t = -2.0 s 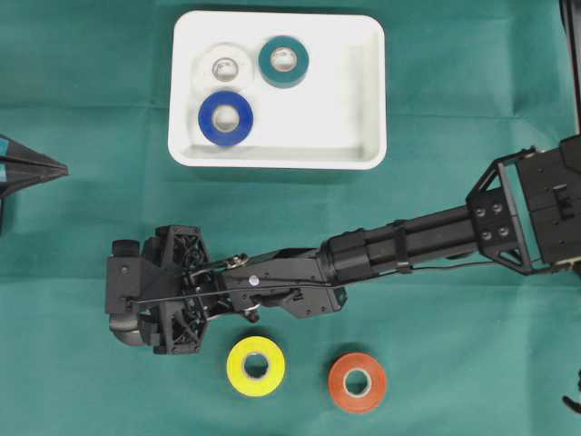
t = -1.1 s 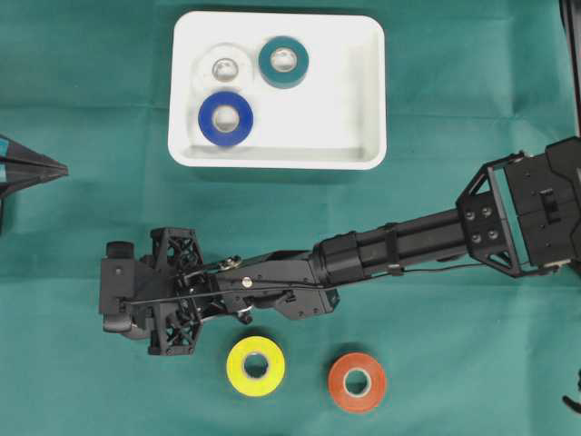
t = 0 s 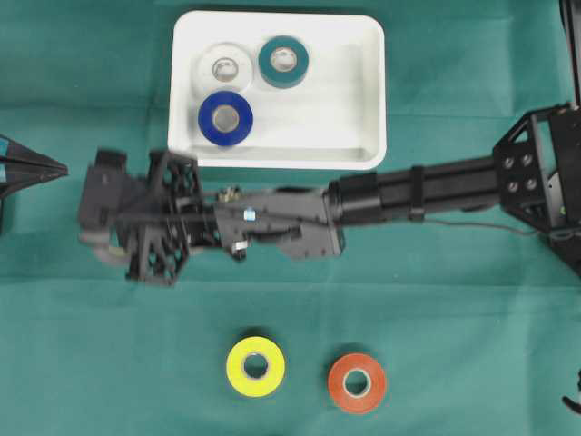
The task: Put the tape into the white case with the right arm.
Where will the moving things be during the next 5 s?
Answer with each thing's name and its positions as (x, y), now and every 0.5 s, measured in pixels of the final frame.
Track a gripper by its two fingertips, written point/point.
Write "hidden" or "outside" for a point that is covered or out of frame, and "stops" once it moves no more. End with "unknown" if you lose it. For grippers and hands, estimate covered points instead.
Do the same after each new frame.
black tape roll: (116, 242) (142, 177) (184, 133) (263, 116) (281, 116) stops
right gripper: (111, 216)/(114, 240) (139, 152)/(141, 176) (182, 107)/(183, 133) (260, 91)/(263, 115) (277, 90)/(281, 113) (279, 84)/(283, 113) (310, 76)/(308, 115) (396, 95)/(382, 138) (424, 133)/(415, 178) (432, 175)/(432, 222) (439, 211)/(447, 259)

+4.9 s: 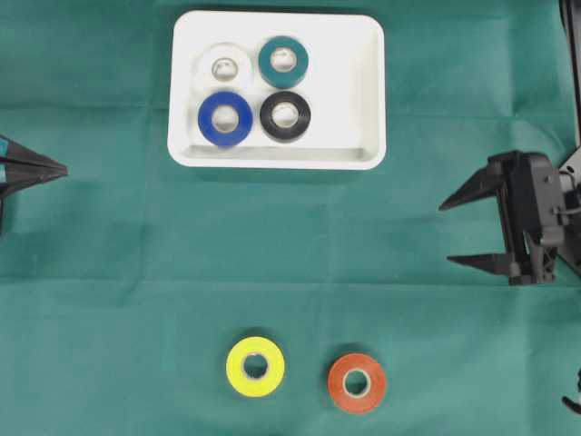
yellow tape roll: (255, 366) (255, 366) (255, 366) (255, 366) (255, 366) (255, 366) (255, 366) (255, 366) (253, 361) (250, 352) (247, 296)
right gripper: (439, 209)/(447, 258) (435, 219)/(445, 267) (367, 262)/(382, 311) (283, 294)/(299, 344) (231, 318)/(246, 369) (229, 314)/(247, 367) (229, 320)/(247, 367) (229, 327)/(248, 366) (232, 332)/(247, 362) (234, 324)/(246, 352) (235, 267)/(244, 294)

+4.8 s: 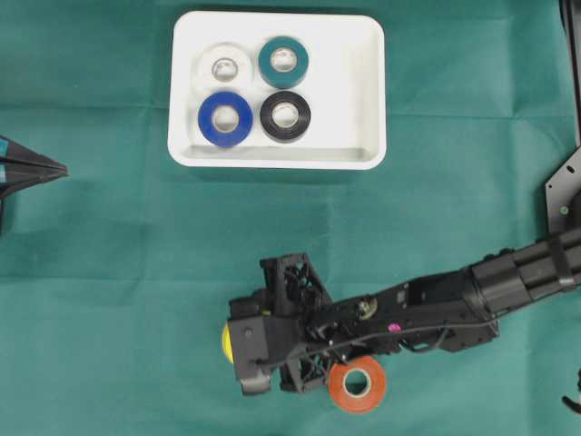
yellow tape roll: (251, 341) (240, 221) (265, 120) (287, 69) (322, 62) (337, 68) stops
right gripper: (236, 312)/(248, 340) (232, 193)/(239, 219) (258, 94)/(260, 119) (288, 40)/(287, 64) (322, 32)/(323, 57) (335, 35)/(337, 63) (335, 32)/(337, 71) (364, 40)/(364, 85) (436, 70)/(415, 111) (470, 97)/(452, 138) (469, 124)/(456, 170)

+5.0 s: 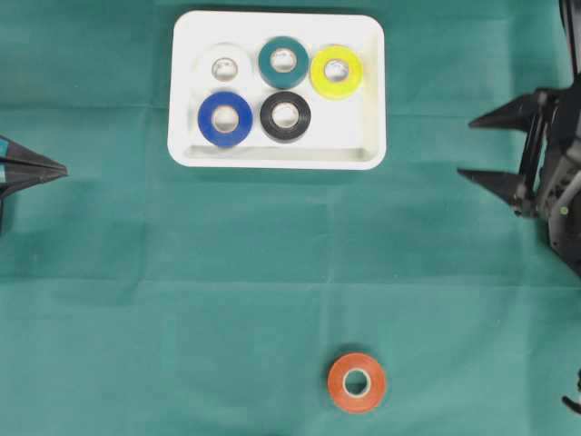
red tape roll: (357, 382) (357, 382) (357, 382) (357, 382) (357, 382) (357, 382) (357, 382) (357, 382) (356, 382) (350, 380) (345, 370)
right gripper: (468, 124)/(457, 171) (461, 187)/(466, 237) (460, 220)/(474, 267) (423, 258)/(441, 302) (377, 299)/(398, 340) (331, 341)/(355, 378) (319, 346)/(344, 385) (324, 348)/(345, 384) (328, 350)/(345, 383) (328, 349)/(343, 379) (328, 341)/(340, 369)

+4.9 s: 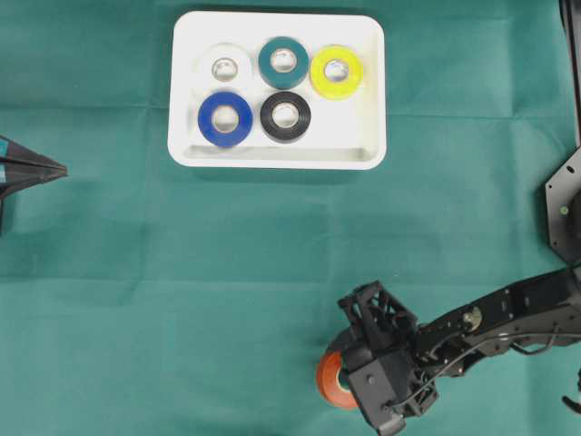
red tape roll: (346, 378) (343, 334) (327, 270) (320, 189) (333, 135) (343, 117) (337, 121) stops
right gripper: (328, 349)/(340, 376) (329, 306)/(338, 333) (319, 242)/(325, 269) (313, 163)/(316, 189) (328, 109)/(332, 133) (342, 90)/(345, 113) (340, 88)/(343, 123) (351, 84)/(348, 123) (409, 77)/(393, 123) (462, 83)/(445, 129) (492, 92)/(475, 137)

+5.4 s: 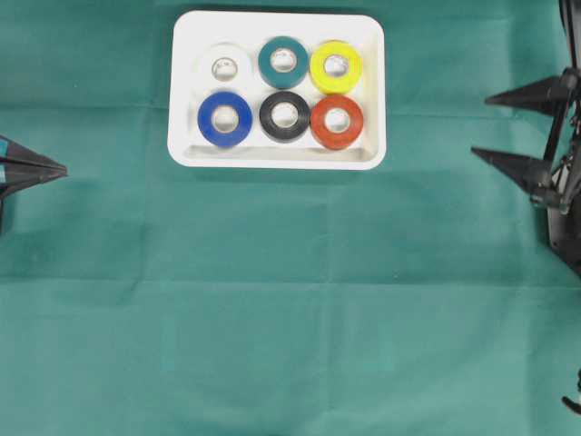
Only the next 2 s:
right gripper: (485, 101)/(471, 149) (472, 148)/(471, 199) (475, 150)/(474, 201) (478, 151)/(476, 202) (480, 152)/(478, 203)

